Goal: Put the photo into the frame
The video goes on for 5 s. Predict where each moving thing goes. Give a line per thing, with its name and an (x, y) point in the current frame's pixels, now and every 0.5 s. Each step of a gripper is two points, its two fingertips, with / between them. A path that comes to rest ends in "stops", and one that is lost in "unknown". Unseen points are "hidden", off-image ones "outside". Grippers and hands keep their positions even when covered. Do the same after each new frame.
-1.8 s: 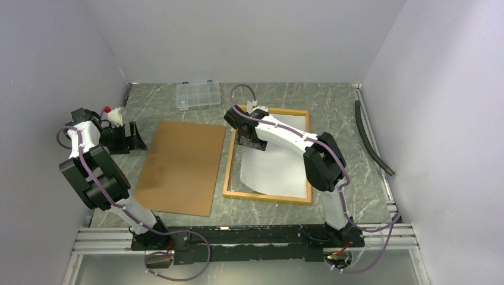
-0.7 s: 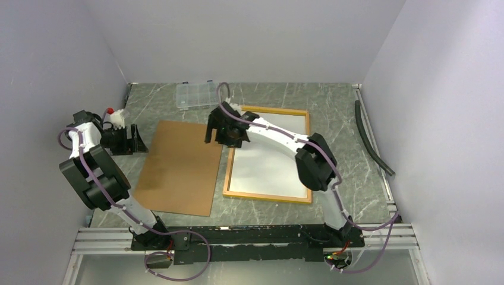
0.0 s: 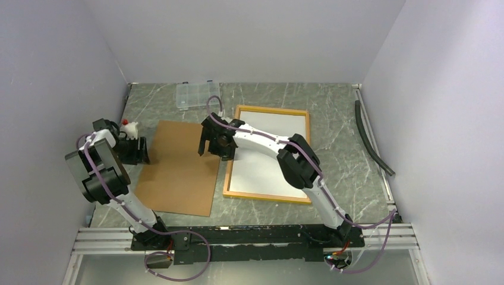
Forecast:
white photo sheet: (270, 154) (270, 154) (272, 153) (276, 153) (278, 152) stops
wooden picture frame: (270, 154) (270, 154) (272, 153) (276, 153) (278, 152) stops
brown backing board: (182, 168) (184, 167) (189, 166) (194, 165) (194, 165) (194, 165) (195, 165) (195, 162) (202, 162) (214, 164) (219, 165)
robot's left gripper: (137, 164)/(150, 163) (145, 160)/(151, 160) (159, 157)/(164, 158) (147, 162)/(152, 162) (145, 163)/(155, 163) (149, 161)/(155, 161) (162, 158)/(162, 158) (162, 158)/(162, 158) (166, 157)/(166, 157) (181, 156)/(181, 156) (186, 158)/(186, 158)
robot's right gripper: (202, 155)/(222, 159) (199, 155)/(218, 161) (195, 132)/(213, 143) (202, 155)/(223, 160) (213, 162)/(234, 167) (216, 162)/(237, 166) (215, 157)/(235, 164) (215, 151)/(234, 160) (214, 140)/(232, 152) (236, 146)/(252, 159) (244, 150)/(260, 163)

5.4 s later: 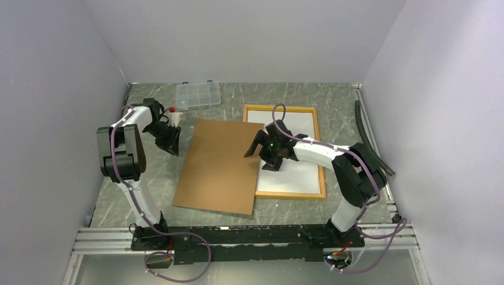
brown backing board: (221, 165) (221, 165) (221, 165) (220, 162) (220, 148) (221, 132) (222, 116) (218, 115) (214, 116) (210, 117) (214, 128)
robot's left gripper: (176, 154)/(179, 155) (181, 159)/(183, 160) (186, 160)/(188, 161) (186, 160)/(187, 161) (190, 160)/(191, 160) (173, 100)/(188, 117) (180, 133)/(185, 160) (183, 128)/(185, 141) (182, 127)/(182, 127) (182, 126)/(182, 126) (185, 133)/(185, 133)
robot's right gripper: (246, 156)/(263, 167) (244, 155)/(259, 166) (244, 156)/(257, 165) (245, 155)/(254, 163) (236, 149)/(239, 152) (236, 135)/(236, 136) (241, 114)/(241, 114) (238, 115)/(238, 116) (235, 115)/(237, 121) (247, 108)/(261, 107) (264, 143)/(273, 117)

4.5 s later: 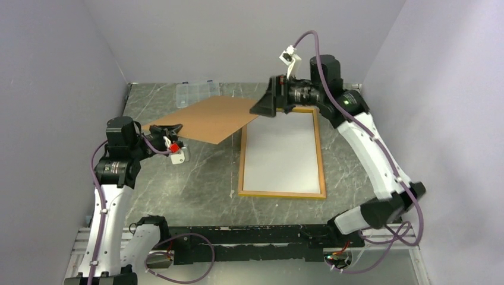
brown backing board: (209, 117) (215, 129) (217, 134) (218, 128) (237, 110) (284, 108) (288, 129) (285, 134) (283, 138) stops
robot's left gripper: (182, 126)/(182, 126) (186, 134)/(186, 134) (187, 135)/(187, 135) (184, 109)/(189, 133) (162, 63)/(181, 88) (165, 79)/(184, 95) (186, 114)/(200, 124) (191, 120)/(204, 128) (190, 124)/(204, 131) stops
robot's right gripper: (250, 111)/(264, 105) (263, 143)/(270, 118) (249, 146)/(251, 129) (249, 135)/(249, 134) (255, 103)/(255, 103) (305, 93)/(305, 93) (311, 109)/(312, 110) (308, 117)/(308, 117) (306, 120)/(306, 121) stops

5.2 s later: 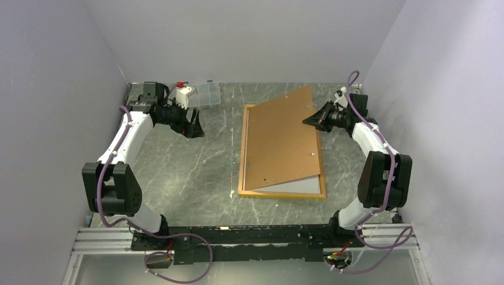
white photo sheet: (281, 151) (279, 151) (259, 157) (251, 161) hidden hidden hidden hidden hidden hidden hidden
wooden picture frame: (281, 151) (279, 151) (259, 157) (251, 161) stops
brown backing board: (282, 140) (277, 140) (257, 150) (250, 157) (250, 161) stops
robot's left gripper: (191, 127)/(204, 134) (192, 131)/(205, 138) (190, 131)/(204, 138) (189, 132)/(202, 140) (188, 133)/(202, 140) (190, 137)/(203, 141) (201, 152)/(208, 151) (209, 147)/(210, 146) stops
robot's right gripper: (304, 122)/(304, 122) (298, 122)/(298, 122) (281, 133)/(281, 133) (270, 140)/(279, 145) (274, 136)/(289, 141) (265, 120)/(284, 125) (232, 142)/(248, 144) (215, 130)/(227, 131) (216, 132)/(223, 133) (214, 131)/(220, 132) (214, 134)/(219, 134)

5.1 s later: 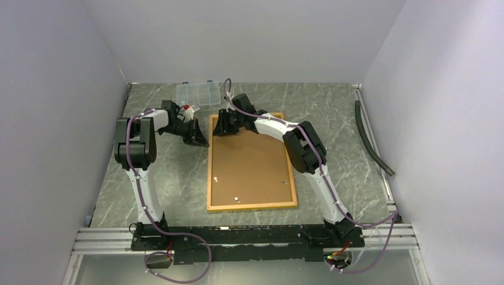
robot's right gripper: (214, 134)/(219, 135) (214, 135)/(220, 135) (219, 125)/(225, 126) (217, 130)/(222, 131) (215, 132)/(220, 133) (214, 133)/(219, 134) (214, 133)/(218, 134) stops

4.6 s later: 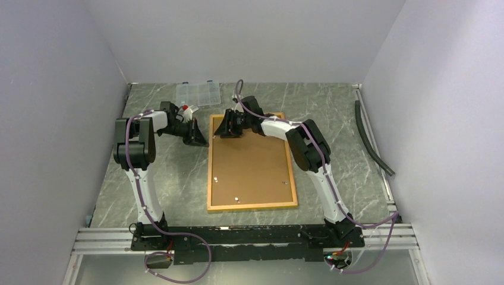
robot's left gripper: (209, 145)/(209, 145) (209, 145)/(209, 145) (209, 145)/(209, 145) (209, 145)/(209, 145) (208, 145)/(208, 145) (206, 155)/(208, 154) (209, 160)/(210, 159) (209, 159)/(210, 159) stops
robot's right gripper: (215, 135)/(220, 137) (212, 136)/(216, 138) (211, 134)/(215, 137) (211, 135)/(215, 137) (208, 134)/(215, 137) (215, 160)/(225, 160) (211, 175)/(220, 174) (207, 181)/(215, 179) (205, 181)/(213, 179) (203, 180)/(212, 178) (201, 175)/(212, 174)

